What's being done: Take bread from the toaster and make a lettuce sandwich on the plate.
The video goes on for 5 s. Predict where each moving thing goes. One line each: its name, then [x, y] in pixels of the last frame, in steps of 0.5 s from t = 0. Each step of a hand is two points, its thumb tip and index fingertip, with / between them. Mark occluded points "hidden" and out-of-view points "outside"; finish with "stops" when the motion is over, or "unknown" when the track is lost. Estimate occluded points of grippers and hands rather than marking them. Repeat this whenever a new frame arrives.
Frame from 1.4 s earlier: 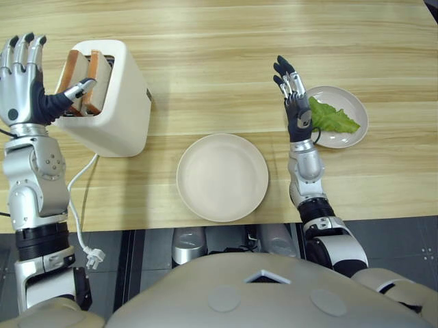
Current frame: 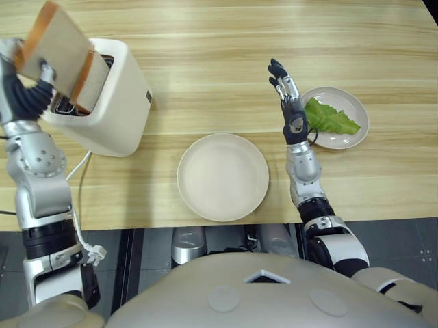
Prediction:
white bread slice: [55, 50] [151, 98] [228, 139] [230, 152] [231, 165] [227, 166] [223, 163] stops
white bread slice: [90, 83] [88, 85] [87, 87] [87, 87] [87, 87] [87, 87] [87, 87] [87, 87] [87, 86] [86, 85] [53, 37]
green lettuce leaf: [330, 118] [326, 116] [323, 114] [321, 113] [319, 111] [277, 116] [225, 122] [218, 151] [225, 157] stops
large beige plate: [222, 178] [222, 178] [221, 177] [221, 175] [221, 172] [219, 168] [217, 163] stops
left robot hand: [45, 63]/[21, 43] [137, 102]/[123, 85] [211, 134]/[206, 120] [215, 140]/[211, 125] [219, 145]/[217, 131] [198, 121]/[190, 94] [170, 90]/[154, 46] [108, 79]/[68, 34] [80, 84]/[44, 57] [83, 92]/[66, 80] [29, 15]/[14, 7]
right robot hand: [298, 122]/[272, 60] [308, 126]/[301, 73] [317, 129]/[324, 86] [324, 124]/[327, 94] [331, 119]/[331, 102] [292, 121]/[288, 108] [243, 126]/[235, 114] [236, 152]/[227, 142] [246, 159]/[232, 136] [250, 160]/[227, 115] [255, 146]/[235, 92]

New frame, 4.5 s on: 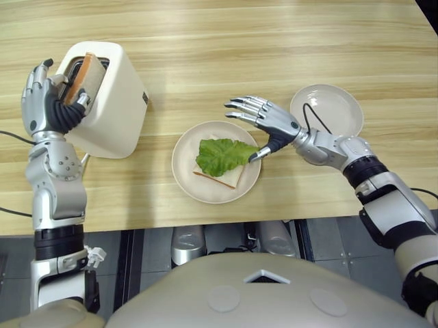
white bread slice: [222, 162] [222, 162] [222, 162] [222, 162] [222, 162] [222, 162] [222, 162] [225, 162] [238, 151] [247, 145] [248, 147]
white bread slice: [86, 85] [53, 37] [149, 71] [188, 109] [221, 141] [222, 152] [223, 154] [227, 156] [240, 144] [249, 137] [252, 140]
green lettuce leaf: [226, 156] [226, 156] [226, 156] [226, 156] [226, 156] [227, 156] [227, 156] [230, 158] [244, 147] [253, 140] [256, 142]
large beige plate: [216, 162] [216, 162] [218, 161] [218, 161] [218, 161] [218, 161] [218, 161] [221, 161] [233, 149] [242, 142] [245, 144]
left robot hand: [83, 92]/[66, 80] [29, 15]/[14, 7] [131, 42]/[124, 31] [178, 83]/[173, 74] [218, 117]/[215, 110] [223, 128]/[221, 121] [223, 130]/[220, 122] [198, 70]/[208, 63] [179, 54]/[199, 43] [187, 94]/[201, 84] [205, 148]/[212, 142]
right robot hand: [250, 160]/[227, 115] [255, 146]/[235, 92] [265, 133]/[251, 64] [269, 155]/[244, 90] [270, 179]/[234, 122] [259, 204]/[218, 164] [249, 202]/[214, 170] [250, 195]/[217, 166] [248, 174]/[225, 145] [254, 149]/[243, 129] [269, 147]/[263, 142]

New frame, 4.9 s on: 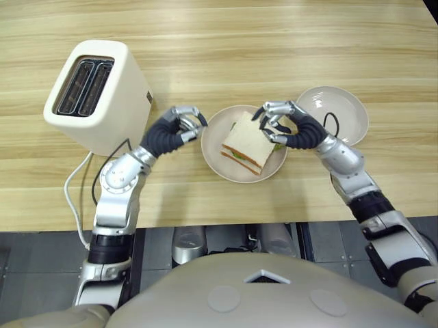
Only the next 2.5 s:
white bread slice: [248, 147] [250, 148] [248, 146] [247, 119] [247, 101] [245, 95]
white bread slice: [251, 139] [255, 141] [252, 139] [249, 111] [249, 92] [246, 87]
green lettuce leaf: [255, 142] [259, 143] [256, 141] [252, 115] [251, 98] [249, 93]
large beige plate: [244, 144] [247, 145] [244, 143] [243, 114] [243, 95] [242, 90]
left robot hand: [200, 131]/[206, 124] [226, 217]/[235, 212] [226, 202]/[231, 197] [218, 157]/[221, 151] [219, 138]/[221, 128] [214, 128]/[215, 100]
right robot hand: [265, 133]/[261, 127] [284, 204]/[270, 202] [278, 194]/[268, 191] [265, 165]/[258, 161] [264, 141]/[257, 131] [274, 138]/[254, 97]

